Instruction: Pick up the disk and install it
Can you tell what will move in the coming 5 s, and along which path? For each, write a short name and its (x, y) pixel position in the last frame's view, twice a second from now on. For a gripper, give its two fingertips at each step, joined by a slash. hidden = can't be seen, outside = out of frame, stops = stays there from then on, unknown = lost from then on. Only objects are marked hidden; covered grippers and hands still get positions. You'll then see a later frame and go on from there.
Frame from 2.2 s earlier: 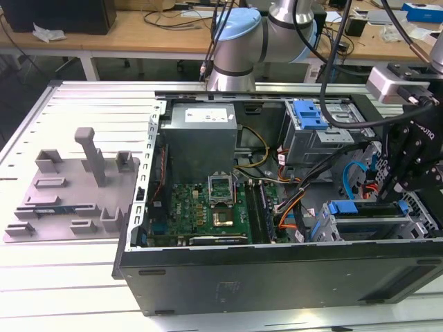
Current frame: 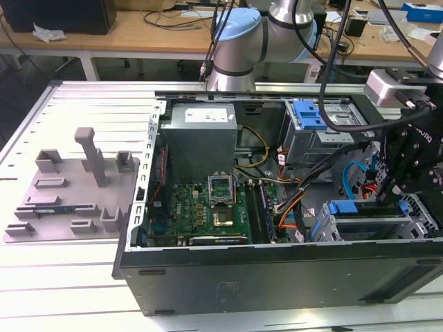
gripper: (388, 189)/(390, 192) (388, 189)/(390, 192) (387, 190)/(389, 193) (387, 190)/(389, 193) (386, 192)/(388, 195) (385, 189)/(390, 196) (393, 178)/(398, 185) (402, 167)/(407, 173) (404, 164)/(410, 171) stops

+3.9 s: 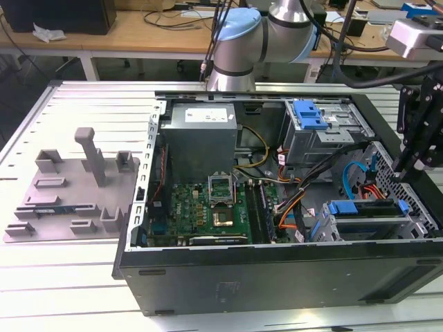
gripper: (404, 164)/(410, 171) (404, 164)/(410, 171) (404, 164)/(410, 170) (404, 163)/(410, 170) (401, 159)/(407, 165) (397, 151)/(406, 158) (397, 150)/(406, 158) (396, 150)/(405, 158) (391, 152)/(400, 159) (386, 155)/(394, 163) (380, 158)/(388, 165)

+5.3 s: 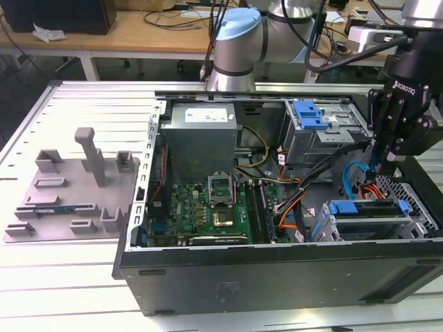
gripper: (378, 160)/(386, 167) (376, 161)/(383, 169) (373, 162)/(381, 170) (372, 163)/(380, 171) (372, 164)/(380, 171) (372, 164)/(379, 171) (373, 166)/(378, 170) (373, 167)/(377, 171) (374, 167)/(376, 170) stops

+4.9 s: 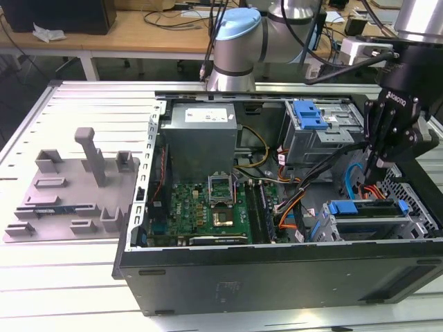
gripper: (374, 169)/(376, 171) (377, 172)/(378, 174) (378, 173)/(380, 176) (376, 176)/(378, 178) (375, 178)/(376, 181) (373, 180)/(375, 183) (373, 180)/(375, 183) (374, 180)/(375, 183) stops

